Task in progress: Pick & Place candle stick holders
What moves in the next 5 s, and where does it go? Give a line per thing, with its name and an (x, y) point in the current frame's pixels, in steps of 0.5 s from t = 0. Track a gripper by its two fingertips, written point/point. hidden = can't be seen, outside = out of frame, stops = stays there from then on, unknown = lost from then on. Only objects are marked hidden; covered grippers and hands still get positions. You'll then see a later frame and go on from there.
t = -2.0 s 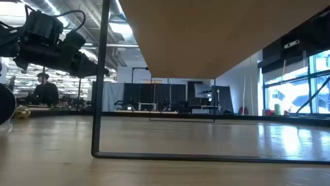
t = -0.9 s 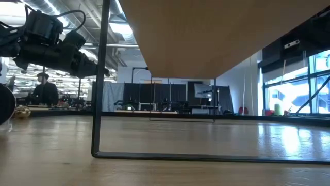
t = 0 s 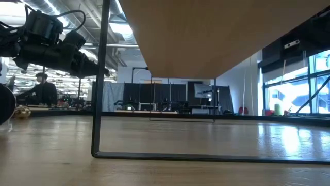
robot's left gripper: (108, 71)/(108, 71) (108, 71)/(108, 71) (108, 71)/(108, 71) (108, 71)/(108, 71) (108, 71)/(108, 71) (108, 71)/(108, 71) (108, 71)/(108, 71) (108, 71)/(108, 71) (108, 71)/(108, 71) (110, 65)/(110, 65) (114, 16)/(114, 16)
robot's right gripper: (285, 21)/(285, 21) (275, 24)/(275, 24) outside outside outside outside outside outside outside outside outside

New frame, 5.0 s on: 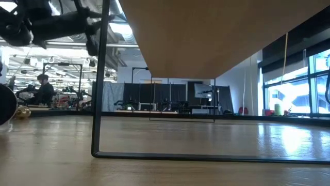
robot's left gripper: (114, 16)/(114, 16) outside outside outside outside (121, 8)/(121, 7) outside outside outside outside outside

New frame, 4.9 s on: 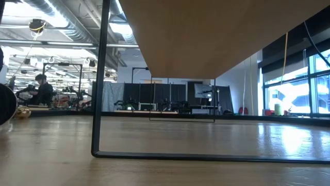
robot's left gripper: outside outside outside outside outside outside outside outside outside outside (179, 0)/outside

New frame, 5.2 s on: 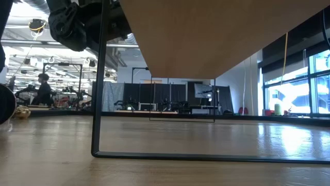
robot's left gripper: (180, 1)/outside (179, 0)/outside (180, 0)/outside outside outside (180, 2)/outside outside outside outside outside (143, 9)/outside

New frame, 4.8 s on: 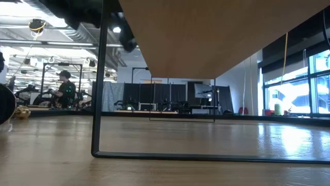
robot's left gripper: (151, 26)/(145, 8) outside outside outside (170, 18)/(170, 18) (170, 29)/(170, 29) (171, 36)/(171, 36) (171, 39)/(171, 39) outside outside outside

